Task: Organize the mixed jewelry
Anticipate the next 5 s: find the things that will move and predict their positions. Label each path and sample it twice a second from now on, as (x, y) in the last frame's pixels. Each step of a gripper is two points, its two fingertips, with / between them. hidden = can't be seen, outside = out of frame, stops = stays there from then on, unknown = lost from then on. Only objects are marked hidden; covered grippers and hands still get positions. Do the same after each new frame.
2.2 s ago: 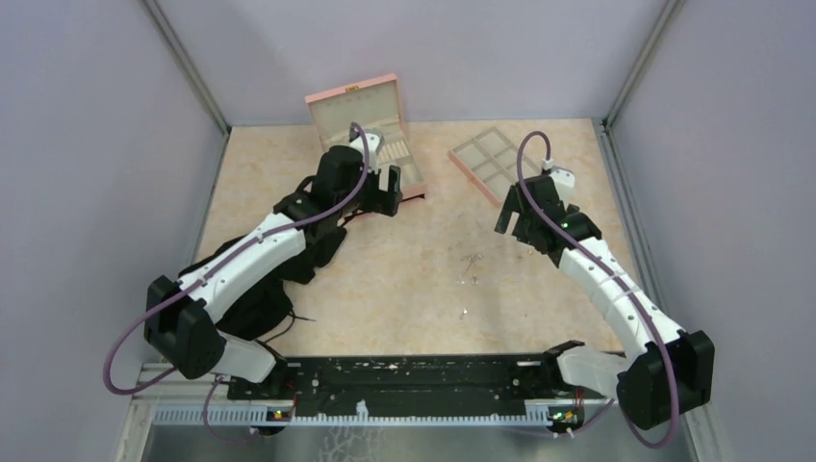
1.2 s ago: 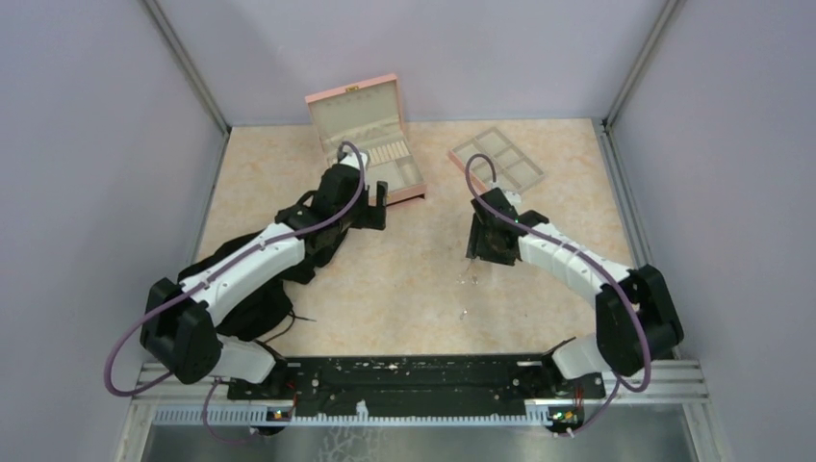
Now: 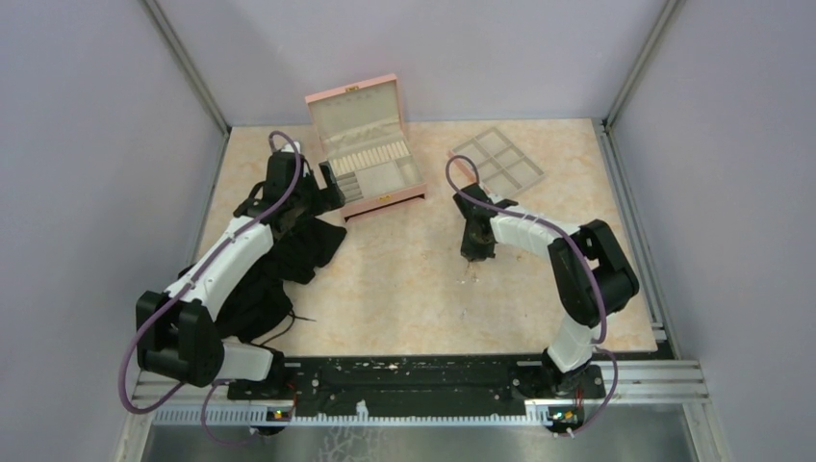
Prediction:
pink compartment tray: (496, 166) (496, 166) (496, 166) (496, 166) (496, 166) (496, 166) (496, 166) (496, 166) (496, 166) (496, 166) (493, 185)
thin chain necklace: (471, 267) (455, 219) (436, 179) (420, 152) (411, 147) (407, 159) (408, 169) stops
robot's left gripper: (311, 207)/(343, 197) (309, 208)/(340, 197) (308, 229)/(337, 212) (312, 241)/(339, 223) (311, 240)/(338, 222) (311, 237)/(338, 219) (312, 237)/(339, 220) (321, 214)/(350, 201) (388, 226)/(420, 232) (373, 217)/(408, 222) (365, 216)/(400, 221)
robot's right gripper: (472, 258)/(472, 258) (458, 211)/(458, 211) (429, 147)/(430, 148) (420, 135)/(420, 135) (408, 125)/(408, 125) (406, 134)/(407, 134) (396, 145)/(412, 148) (443, 156)/(459, 159) (530, 227)/(544, 235) (496, 179)/(512, 185) (467, 207)/(484, 214)

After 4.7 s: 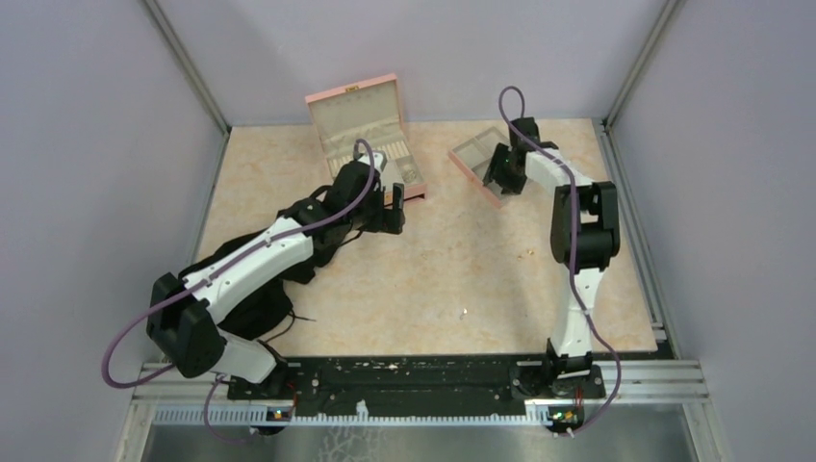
pink compartment tray: (496, 166) (491, 201) stops
small gold earring: (530, 251) (530, 251) (530, 251) (530, 251) (530, 251) (530, 251) (529, 251) (527, 237) (520, 207) hidden (496, 194)
robot's right gripper: (484, 185)/(500, 192) (464, 229)/(482, 234) (530, 223)/(544, 229) (529, 244)/(538, 248) (529, 247)/(539, 251) (527, 251)/(537, 255) (527, 250)/(532, 252) (528, 244)/(532, 246) (523, 202)/(526, 204) (507, 192)/(520, 198) (517, 216)/(530, 221)

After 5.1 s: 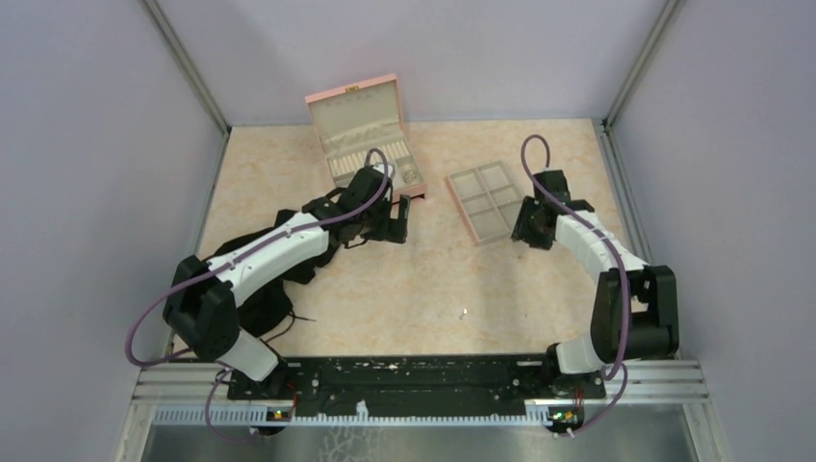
small gold earring: (520, 257) (520, 257) (520, 257) (518, 241) (512, 208) (503, 195) stops
robot's left gripper: (371, 228)/(405, 233) (375, 232)/(409, 237) (375, 232)/(409, 237) (374, 234)/(407, 239) (369, 231)/(404, 235) (367, 232)/(402, 235) (375, 237)/(409, 242) (427, 289)/(455, 306) (458, 302)/(480, 317) (459, 311)/(467, 317) (458, 307)/(458, 307)
robot's right gripper: (517, 238)/(530, 243) (515, 256)/(523, 259) (516, 257)/(521, 259) (519, 251)/(520, 252) (511, 201)/(511, 201) (498, 188)/(507, 191) (501, 216)/(513, 219) (534, 256)/(548, 264) stops

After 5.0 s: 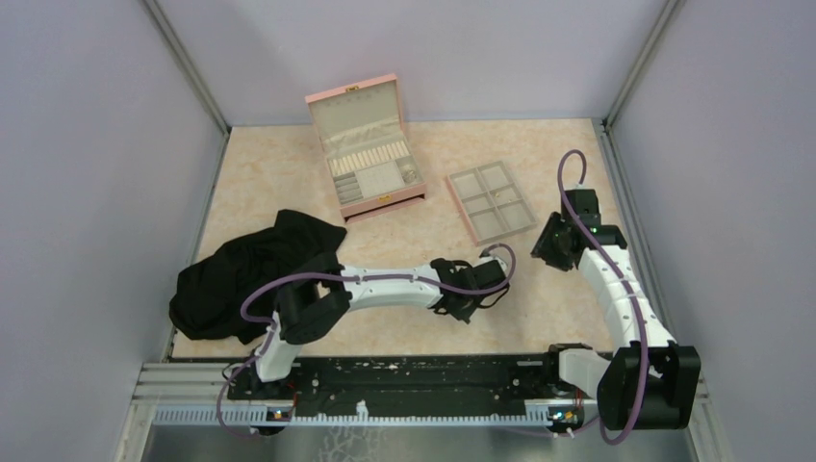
robot's left gripper: (459, 309)/(459, 309) (454, 252)/(454, 252) (472, 195)/(472, 195) (476, 196)/(476, 196) (470, 198)/(481, 202) (429, 228)/(445, 233) (415, 257)/(432, 257) (423, 255)/(430, 255) stops

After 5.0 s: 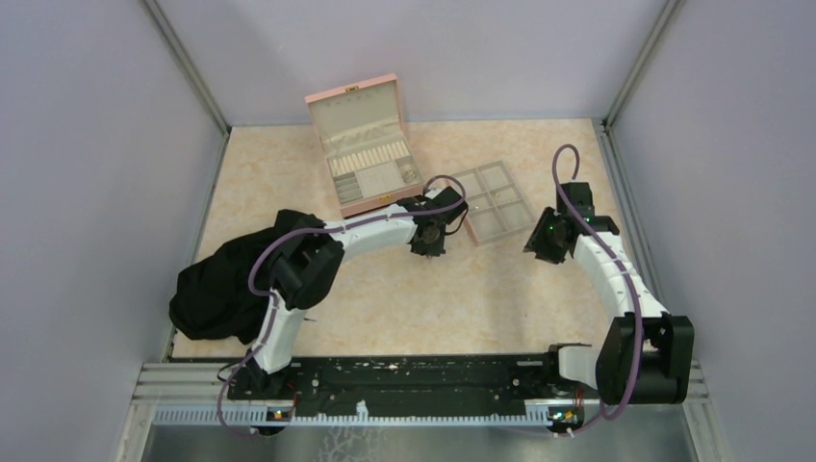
pink compartment tray: (491, 202) (491, 202) (491, 202) (491, 202) (491, 202) (491, 202) (491, 202) (491, 202) (492, 202) (504, 219) (522, 243)
tiny stud earring: (427, 259) (427, 259) hidden hidden hidden hidden (477, 207) (477, 207) hidden hidden hidden
robot's left gripper: (428, 254)/(432, 254) (433, 255)/(433, 255) (447, 237)/(447, 237) (472, 186)/(472, 186) (482, 189)/(482, 189) (480, 192)/(484, 193) (473, 188)/(484, 190) (372, 159)/(398, 159) (323, 200)/(350, 195) (321, 203)/(347, 198) (329, 205)/(355, 201)
robot's right gripper: (528, 249)/(537, 255) (527, 249)/(537, 255) (528, 249)/(537, 254) (528, 251)/(538, 257) (530, 255)/(540, 260) (530, 255)/(540, 261) (530, 255)/(540, 260) (498, 234)/(517, 240) (471, 228)/(485, 229) (469, 230)/(470, 230) (488, 253)/(500, 253)

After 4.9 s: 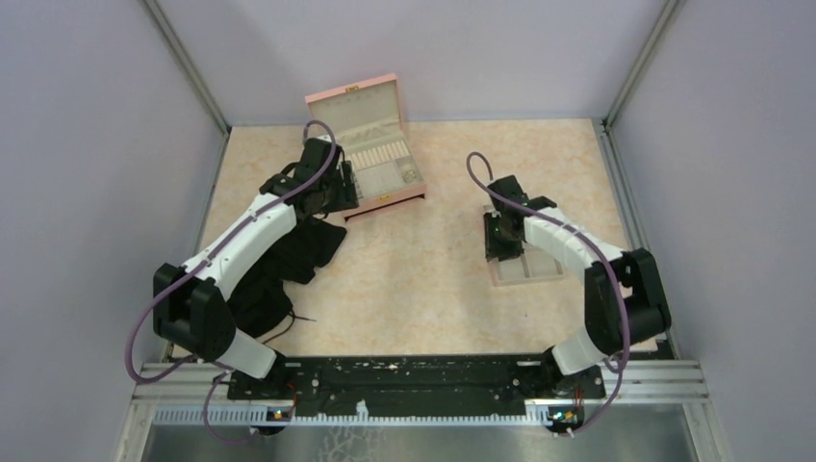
pink compartment tray: (522, 243) (520, 243) (505, 246) (465, 260) (462, 258) (462, 258) (462, 258) (451, 263) (439, 262) stops
small gold earring: hidden (527, 236) (519, 235) hidden (465, 246) (465, 246) (465, 246) (447, 251) (428, 249) stops
small gold earring: hidden (531, 236) (524, 235) hidden (478, 241) (478, 241) (478, 241) (450, 243) (430, 242) (422, 247) (423, 249)
small silver stud earring: hidden (497, 246) (486, 253) (461, 273) (460, 272) (460, 272) (460, 272) (457, 280) (453, 267) stops
tiny stud earring: hidden (498, 244) (487, 251) (462, 271) (462, 271) (462, 271) (462, 271) (457, 277) stops
robot's left gripper: (328, 205)/(354, 201) (328, 202)/(355, 197) (322, 199)/(348, 194) (318, 202)/(345, 197) (319, 201)/(345, 196) (321, 201)/(347, 197) (320, 203)/(346, 198) (315, 202)/(341, 197) (298, 197)/(324, 189) (324, 206)/(343, 197) (342, 207)/(351, 202)
robot's right gripper: (489, 258)/(498, 258) (481, 204)/(498, 208) (439, 229)/(454, 230) (432, 271)/(449, 266) (479, 287)/(495, 300) (481, 286)/(486, 305) (483, 286)/(485, 298) (488, 283)/(489, 285) (486, 262)/(487, 263) stops

